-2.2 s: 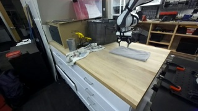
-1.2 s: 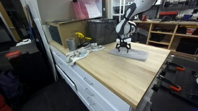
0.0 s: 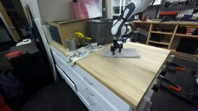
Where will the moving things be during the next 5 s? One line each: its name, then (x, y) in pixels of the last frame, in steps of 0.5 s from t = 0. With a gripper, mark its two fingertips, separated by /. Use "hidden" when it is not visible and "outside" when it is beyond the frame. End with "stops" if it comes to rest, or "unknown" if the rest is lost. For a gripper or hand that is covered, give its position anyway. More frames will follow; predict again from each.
gripper: (120, 52)/(114, 55) (118, 52)/(115, 56) (121, 46)/(116, 48) (127, 51)/(120, 52) (126, 55)/(118, 56) (126, 54)/(119, 56) (126, 52)/(120, 55) (125, 53)/(122, 55) (123, 53)/(123, 53) (123, 51)/(123, 51) (121, 48)/(121, 49)

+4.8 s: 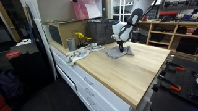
grey towel: (118, 52) (118, 52) (118, 52) (118, 52) (118, 52) (118, 54) (117, 57) stops
gripper: (122, 51)/(122, 51) (118, 44)/(117, 46) (111, 47)/(106, 50) (111, 56)/(107, 59) (109, 57)/(107, 57) (109, 58)/(109, 59) (109, 59)/(108, 60) (113, 48)/(110, 48) (124, 45)/(120, 45) (131, 46)/(127, 48) (131, 50)/(128, 51)

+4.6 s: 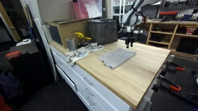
gripper: (131, 47)/(128, 48) (130, 50)/(127, 51) (128, 50)/(124, 51) (128, 51)/(124, 51) (128, 52)/(124, 52) (126, 52)/(125, 51) (127, 48)/(126, 48) (124, 46)/(123, 46) (119, 46)/(119, 46) (115, 48)/(115, 48) (110, 49)/(110, 50)

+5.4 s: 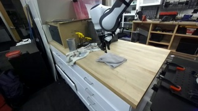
gripper: (108, 50)/(106, 53) (111, 46)/(106, 51) (119, 49)/(115, 52) (118, 53)/(114, 56) (118, 56)/(115, 59) (115, 58)/(114, 59) (115, 58)/(115, 58) (113, 58)/(113, 58) (113, 59)/(113, 60) (114, 53)/(114, 54) (119, 47)/(116, 47)

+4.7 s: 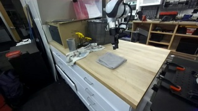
gripper: (117, 49)/(115, 50) (120, 47)/(117, 48) (121, 52)/(117, 52) (123, 57)/(118, 57) (124, 59)/(120, 60) (125, 60)/(122, 60) (123, 60)/(123, 60) (121, 56)/(120, 56) (119, 50)/(118, 50) (117, 50)/(117, 49) (119, 53)/(119, 53)

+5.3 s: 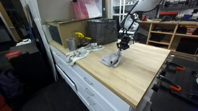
grey towel: (111, 60) (110, 57) (106, 54) (108, 55) (109, 56) stops
gripper: (119, 53)/(119, 53) (114, 48)/(113, 48) (107, 44)/(107, 44) (107, 47)/(107, 47) (109, 49)/(109, 49) (109, 50)/(109, 50) (113, 44)/(110, 43) (116, 40)/(109, 39) (120, 44)/(111, 44) (122, 44)/(113, 46) (120, 42)/(113, 45)

